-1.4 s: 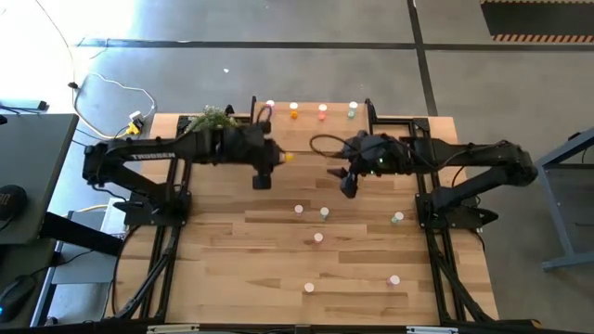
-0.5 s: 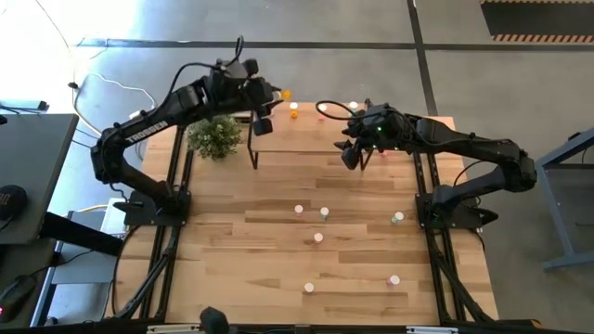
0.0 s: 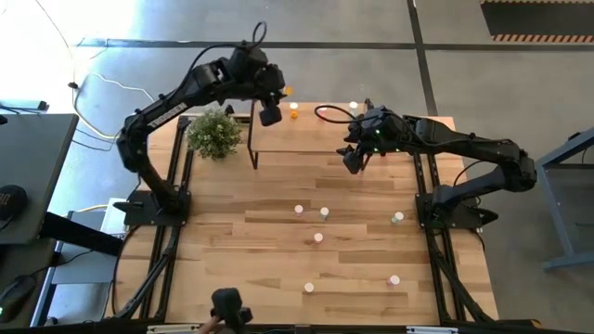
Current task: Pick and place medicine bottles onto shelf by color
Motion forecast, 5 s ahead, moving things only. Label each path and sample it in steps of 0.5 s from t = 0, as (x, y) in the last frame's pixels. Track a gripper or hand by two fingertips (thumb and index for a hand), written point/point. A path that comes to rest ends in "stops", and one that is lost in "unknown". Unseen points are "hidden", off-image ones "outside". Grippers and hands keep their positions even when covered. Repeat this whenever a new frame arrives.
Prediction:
orange bottle with white cap: (285, 91) hidden hidden hidden hidden hidden hidden hidden hidden (294, 125) (294, 125)
human hand: (224, 326)/(217, 317) (230, 326)/(228, 316) (237, 326)/(238, 315) (243, 327)/(249, 315) (243, 323)/(249, 309) (244, 323)/(250, 308) (245, 323)/(251, 307) (245, 323)/(251, 306) (245, 322)/(251, 304) stops
robot's left gripper: (283, 88)/(285, 96) (287, 110)/(288, 117) (292, 123)/(292, 130) (294, 127)/(294, 134) (292, 123)/(293, 130) (293, 124)/(293, 131) (293, 124)/(293, 131) (293, 124)/(293, 131) (294, 123)/(293, 131) stops

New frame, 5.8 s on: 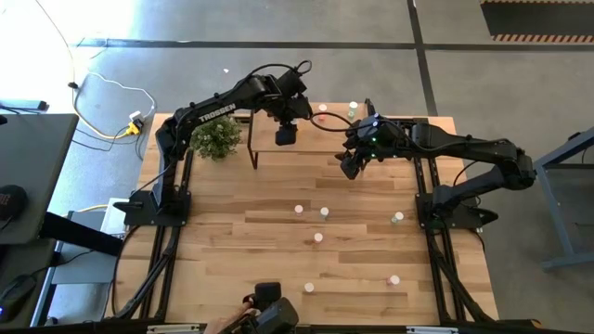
robot's left gripper: (296, 118)/(296, 130) (296, 118)/(296, 130) (295, 114)/(295, 127) (290, 128)/(288, 142) (279, 162)/(275, 175) (268, 178)/(264, 192) (264, 182)/(262, 197) (265, 182)/(263, 196) (264, 174)/(263, 189) stops
robot's right gripper: (336, 156)/(343, 146) (336, 156)/(343, 146) (336, 156)/(343, 146) (336, 169)/(342, 157) (341, 182)/(347, 169) (347, 188)/(353, 175) (362, 192)/(369, 181) (355, 204)/(365, 197) (337, 218)/(347, 213) (325, 225)/(335, 220) (321, 223)/(331, 217)

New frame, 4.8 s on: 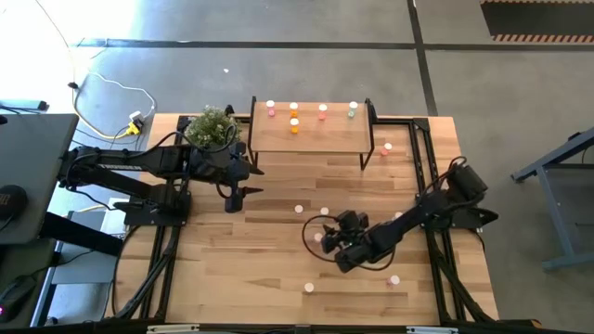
green bottle with white cap: (324, 213) (324, 213) (324, 213) (325, 212) (325, 212) (326, 205) (344, 165) (363, 125) (357, 126) hidden hidden
robot's right gripper: (323, 225)/(333, 219) (321, 218)/(331, 212) (318, 212)/(328, 206) (320, 212)/(326, 208) (320, 211)/(326, 208) (321, 204)/(326, 201) (336, 165)/(342, 161) (357, 124)/(363, 120) (352, 125)/(358, 121) stops

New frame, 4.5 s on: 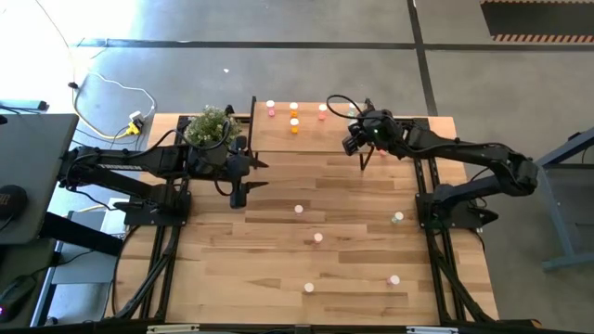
robot's left gripper: (268, 167)/(269, 182) (268, 167)/(268, 182) (268, 167)/(268, 182) (268, 167)/(268, 182) (268, 167)/(268, 182) (268, 167)/(268, 182) (268, 168)/(268, 183) (273, 187)/(272, 201) (270, 190)/(272, 204) (276, 201)/(281, 214) (284, 211)/(291, 223)
robot's right gripper: (349, 128)/(354, 124) (349, 126)/(355, 123) (349, 125)/(355, 123) (349, 128)/(356, 125) (347, 126)/(358, 122) (349, 117)/(360, 113) (347, 131)/(356, 124) (341, 166)/(348, 157) (342, 176)/(348, 166) stops

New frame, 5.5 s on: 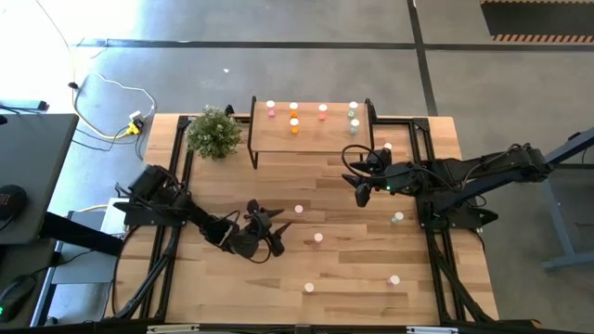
pink bottle with white cap: (299, 211) (299, 211) (299, 211) (299, 210) (298, 209) (298, 208) (298, 203) (293, 184) (282, 158) (274, 134) (267, 126)
robot's left gripper: (284, 210)/(291, 221) (289, 207)/(296, 218) (295, 203)/(302, 213) (297, 200)/(304, 210) (299, 202)/(303, 209) (300, 203)/(303, 209) (300, 200)/(303, 206) (297, 179)/(301, 186) (283, 147)/(288, 153) (274, 126)/(280, 130) (266, 120)/(272, 124)

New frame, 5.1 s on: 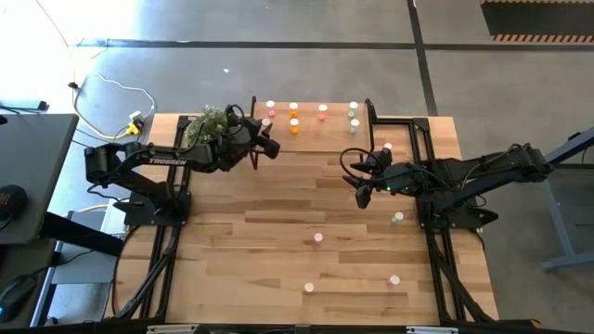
robot's left gripper: (266, 120)/(271, 123) (269, 122)/(275, 125) (271, 123)/(277, 126) (270, 122)/(275, 125) (270, 122)/(275, 126) (270, 123)/(275, 126) (269, 122)/(276, 127) (267, 119)/(277, 125) (270, 113)/(280, 120) (271, 107)/(281, 115) (266, 130)/(274, 140)
robot's right gripper: (343, 177)/(349, 166) (343, 176)/(349, 166) (342, 176)/(349, 166) (342, 177)/(349, 166) (342, 177)/(349, 166) (342, 177)/(349, 166) (342, 177)/(349, 166) (342, 177)/(349, 166) (342, 177)/(349, 166) (343, 177)/(349, 167) (340, 196)/(345, 185)

